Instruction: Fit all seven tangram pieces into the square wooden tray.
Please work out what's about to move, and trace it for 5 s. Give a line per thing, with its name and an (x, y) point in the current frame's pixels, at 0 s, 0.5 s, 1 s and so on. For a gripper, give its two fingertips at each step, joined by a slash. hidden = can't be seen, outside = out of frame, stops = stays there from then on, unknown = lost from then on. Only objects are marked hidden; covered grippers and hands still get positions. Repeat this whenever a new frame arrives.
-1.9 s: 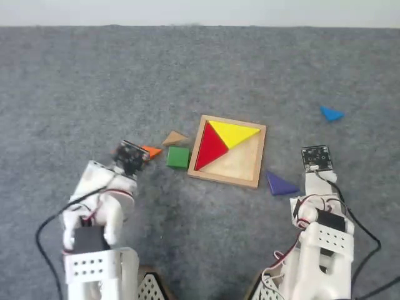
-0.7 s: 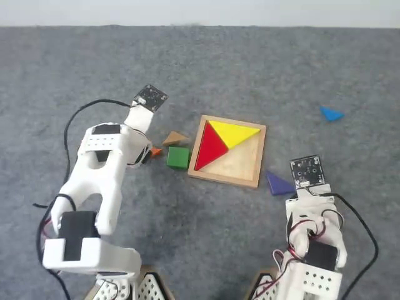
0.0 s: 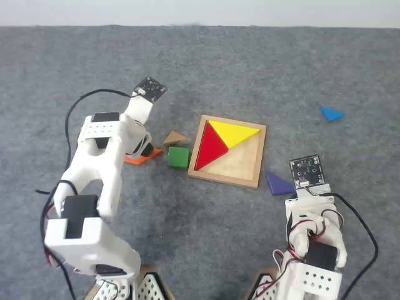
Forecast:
left gripper: (134, 142)/(149, 154) (132, 145)/(148, 159) (133, 149)/(149, 164) (135, 150)/(148, 164) (137, 151)/(149, 165) (141, 151)/(153, 165) (143, 150)/(156, 161) (141, 149)/(155, 160) (142, 149)/(155, 160) (141, 143)/(155, 154) (140, 142)/(156, 153)

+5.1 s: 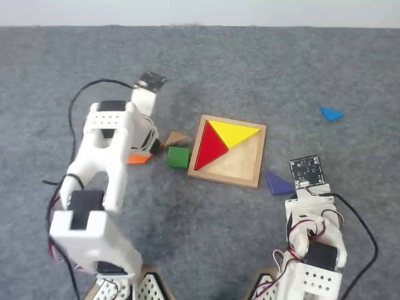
left gripper: (141, 143)/(156, 154) (144, 146)/(158, 157) (146, 145)/(160, 156) (144, 145)/(158, 156) (142, 148)/(155, 160) (142, 148)/(155, 160) (143, 149)/(156, 160) stops

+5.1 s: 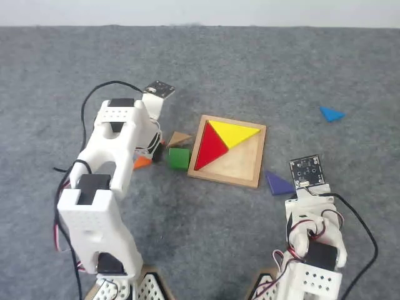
orange parallelogram: (149, 156) (144, 151) (145, 152) (146, 153) hidden hidden hidden hidden (251, 151) (246, 147) (248, 150)
left gripper: (144, 151)/(157, 162) (136, 144)/(149, 154) (139, 147)/(150, 156) (141, 150)/(152, 158) (167, 151)/(177, 158) (208, 151)/(218, 158) (233, 141)/(243, 148) (242, 145)/(252, 153) (247, 148)/(256, 156) (242, 144)/(251, 151) (244, 147)/(254, 154)

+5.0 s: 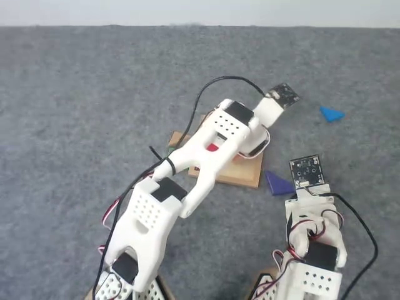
orange parallelogram: (249, 150) (241, 148) (240, 148) (241, 153) (239, 154) (239, 154) (239, 154) hidden hidden hidden hidden
square wooden tray: (227, 151) (227, 151) (227, 150) (227, 150) (227, 150) (227, 150) (227, 150) (227, 150) (227, 150) (229, 143) (229, 141)
large red triangle: (210, 147) (210, 147) (209, 146) (209, 146) (209, 146) (209, 146) (209, 146) (209, 146) (209, 146) (211, 140) (211, 138)
large yellow triangle: hidden hidden hidden hidden (231, 132) (231, 132) (231, 132) (231, 132) (231, 132) (230, 124) (229, 122)
left gripper: (245, 147)/(254, 154) (237, 144)/(246, 151) (236, 144)/(246, 151) (239, 148)/(251, 161) (223, 123)/(237, 132) (180, 135)/(194, 143) (141, 175)/(153, 181) (141, 190)/(152, 194) stops
right gripper: (304, 209)/(311, 208) (304, 209)/(311, 208) (304, 209)/(311, 208) (304, 209)/(311, 208) (304, 209)/(311, 208) (304, 209)/(311, 208) (299, 203)/(307, 202) (240, 162)/(247, 160) (231, 158)/(237, 155) (240, 148)/(246, 146) (233, 142)/(239, 139)

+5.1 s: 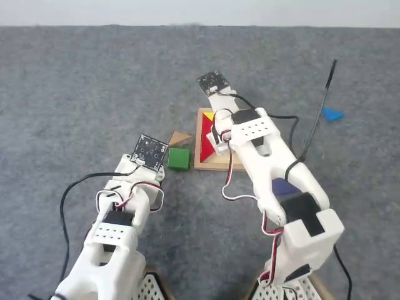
orange parallelogram: hidden hidden hidden hidden hidden hidden (246, 136) hidden hidden (255, 131) (255, 131)
right gripper: (231, 140)/(237, 137) (231, 144)/(238, 142) (241, 150)/(247, 148) (230, 145)/(236, 143) (230, 143)/(236, 141) (240, 141)/(246, 138) (251, 137)/(257, 136) (241, 137)/(247, 135) (244, 136)/(250, 134) (250, 127)/(256, 125) (289, 133)/(296, 132)

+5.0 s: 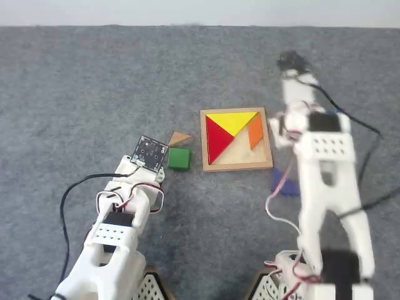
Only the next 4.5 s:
small tan triangle: (179, 138) (179, 138) (179, 138) (179, 138) (179, 138) (179, 136) (179, 135) (178, 135) hidden (238, 142)
left gripper: (143, 193)/(154, 197) (141, 188)/(152, 193) (137, 178)/(149, 183) (145, 151)/(158, 160) (157, 121)/(171, 133) (167, 126)/(177, 139) (172, 129)/(179, 142) (174, 131)/(179, 141) (171, 120)/(176, 130) (209, 129)/(217, 139)
right gripper: (289, 133)/(296, 132) (294, 174)/(301, 173) (292, 179)/(298, 179) stops

